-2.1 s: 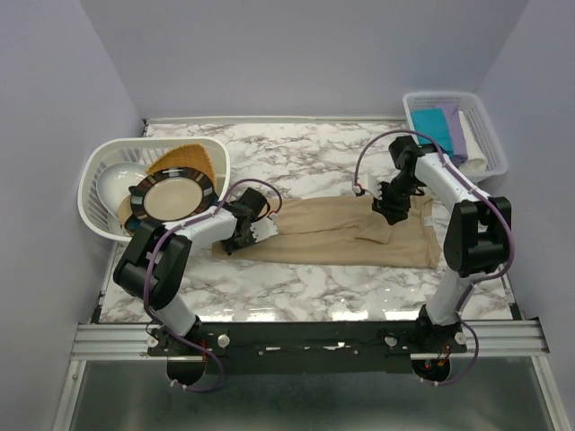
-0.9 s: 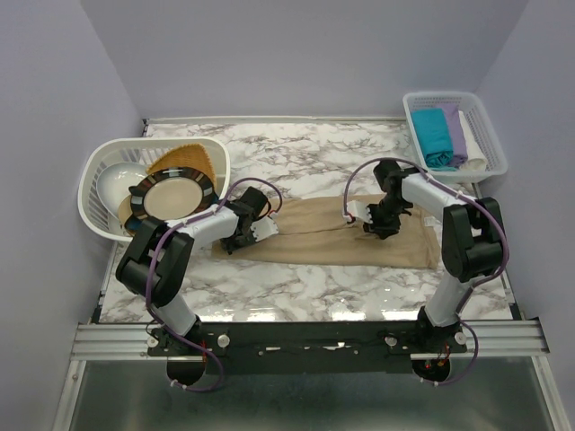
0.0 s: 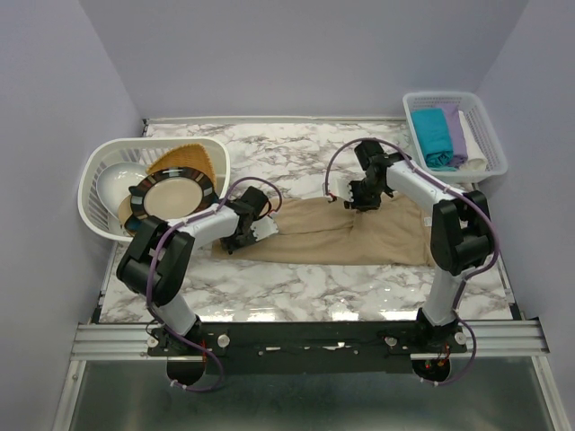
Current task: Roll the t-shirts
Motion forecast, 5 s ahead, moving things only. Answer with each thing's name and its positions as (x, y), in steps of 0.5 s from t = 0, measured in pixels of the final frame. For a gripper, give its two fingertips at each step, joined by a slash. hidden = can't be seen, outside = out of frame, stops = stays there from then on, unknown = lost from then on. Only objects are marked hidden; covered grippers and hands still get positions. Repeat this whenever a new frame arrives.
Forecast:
tan t-shirt: (336, 231) (336, 230) (336, 230) (336, 230) (336, 231) (336, 232) (335, 237) (334, 239) (334, 235) (329, 229) (324, 224)
robot's left gripper: (226, 248)/(226, 248) (226, 248)/(226, 248) (226, 247)/(226, 247) (225, 247)/(225, 247) (233, 252)/(233, 252) (232, 257)/(232, 257) (237, 283)/(237, 283) (247, 264)/(247, 264) (246, 272)/(246, 272) (252, 279)/(252, 279) (260, 280)/(260, 280)
robot's right gripper: (362, 211)/(361, 205) (378, 180)/(382, 171) (409, 196)/(411, 193) (415, 192)/(417, 190) (407, 182)/(410, 177) (404, 188)/(407, 184) (397, 191)/(400, 186) (404, 205)/(404, 205) (395, 192)/(395, 192) (361, 157)/(361, 156) (431, 179)/(445, 165)

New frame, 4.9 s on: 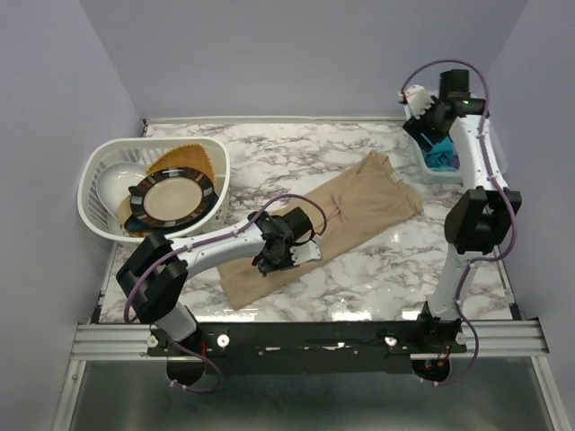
tan t-shirt: (324, 224) (321, 222) (319, 220) (319, 220) (320, 220) (319, 221) (318, 224) (316, 224) (314, 220) stops
robot's left gripper: (267, 272)/(267, 272) (247, 284)/(247, 284) (231, 275)/(231, 275) (227, 272)/(227, 272) (224, 269)/(224, 269) (227, 275)/(227, 275) (228, 279)/(228, 279) (227, 280)/(227, 280) (260, 296)/(260, 296) (267, 279)/(267, 279) (251, 276)/(251, 276)
robot's right gripper: (418, 149)/(433, 133) (421, 214)/(432, 201) (413, 225)/(421, 212) (409, 224)/(409, 223) (417, 228)/(418, 226) (418, 197)/(420, 189) (385, 214)/(385, 213) (385, 211)/(385, 210) (372, 175)/(373, 174) (369, 145)/(369, 144) (369, 176)/(369, 176)

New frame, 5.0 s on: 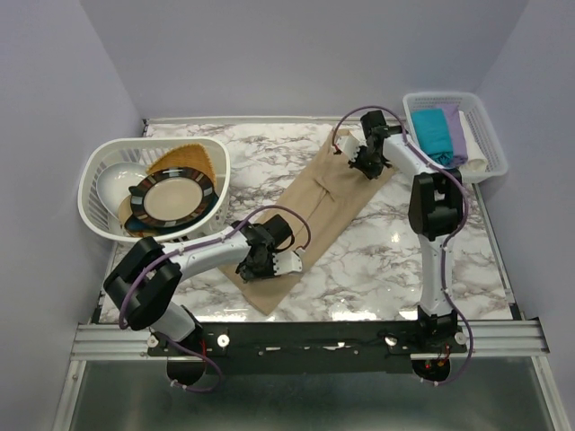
robot's left gripper: (250, 278)/(250, 278) (254, 286)/(254, 286) (280, 285)/(280, 285) (261, 275)/(261, 275) (261, 280)/(261, 280) (284, 290)/(284, 290) (291, 294)/(291, 294) (275, 214)/(292, 232) (267, 282)/(285, 285) (271, 296)/(284, 295) (273, 299)/(282, 297)
robot's right gripper: (368, 177)/(368, 177) (357, 169)/(357, 169) (339, 142)/(339, 142) (350, 152)/(350, 152) (346, 168)/(346, 168) (347, 162)/(347, 162) (355, 156)/(355, 156) (355, 160)/(375, 138) (352, 286)/(358, 288) (350, 301)/(361, 308) (345, 302)/(355, 308)

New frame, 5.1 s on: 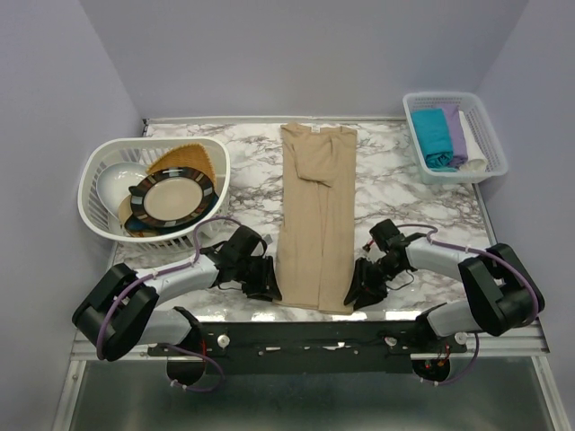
tan t-shirt: (317, 218) (317, 218) (317, 217) (317, 212) (318, 204) (318, 198) stops
robot's left gripper: (273, 298)/(281, 297) (275, 298)/(277, 298) (276, 298)/(276, 298) (277, 288)/(277, 288) (278, 272)/(278, 272) (280, 252)/(280, 252) (281, 241)/(281, 241) (277, 239)/(280, 239) (276, 225)/(278, 226) (288, 250)/(288, 250) (292, 237)/(292, 237)
robot's right gripper: (346, 303)/(354, 307) (344, 306)/(353, 310) (351, 309)/(351, 309) (355, 290)/(355, 290) (357, 275)/(357, 275) (353, 259)/(353, 259) (352, 247)/(352, 247) (351, 242)/(352, 242) (350, 218)/(357, 214) (343, 248)/(343, 246) (341, 245)/(341, 243)

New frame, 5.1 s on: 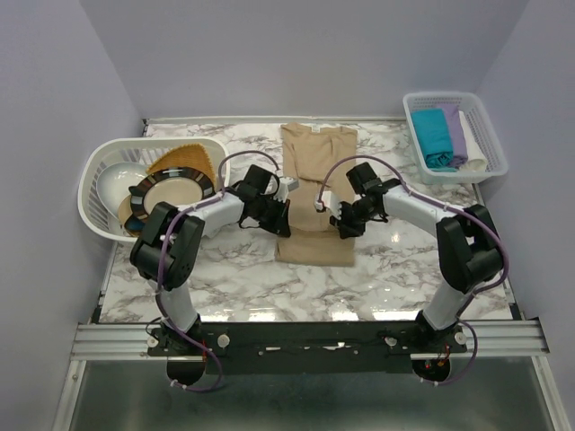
robot's left gripper: (290, 234)/(290, 234) (286, 240)/(291, 256) (288, 254)/(286, 270) (289, 260)/(289, 261) (299, 251)/(299, 251) (295, 246)/(295, 246) (295, 243)/(295, 243) (292, 238)/(292, 238) (278, 240)/(282, 247) (277, 254)/(279, 280) (297, 262)/(297, 285)
robot's right gripper: (341, 236)/(341, 235) (343, 202)/(346, 196) (367, 155)/(395, 135) (371, 180)/(396, 161) (360, 251)/(369, 223) (337, 278)/(338, 247) (321, 275)/(324, 246) (320, 260)/(322, 239) (330, 255)/(330, 255) (338, 265)/(338, 265) (337, 260)/(337, 260)

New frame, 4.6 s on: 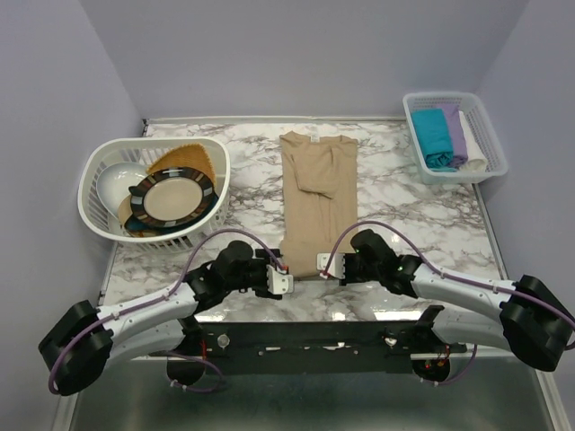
tan t-shirt: (320, 206) (320, 201) (320, 200) (320, 200) (319, 207) (317, 218) (317, 218) (317, 215) stops
robot's left gripper: (283, 256)/(284, 281) (298, 263)/(297, 284) (302, 259)/(302, 275) (293, 265)/(293, 266) (293, 274)/(293, 274) (291, 283)/(291, 283) (288, 266)/(288, 266) (287, 256)/(287, 256) (275, 246)/(275, 255) (288, 255)/(286, 273) (300, 253)/(298, 272)
robot's right gripper: (339, 266)/(339, 266) (337, 258)/(337, 258) (336, 258)/(336, 258) (337, 259)/(337, 259) (343, 272)/(343, 272) (346, 281)/(346, 281) (342, 267)/(342, 267) (341, 259)/(341, 259) (341, 259)/(341, 259) (341, 255)/(340, 255) (337, 256)/(337, 255)

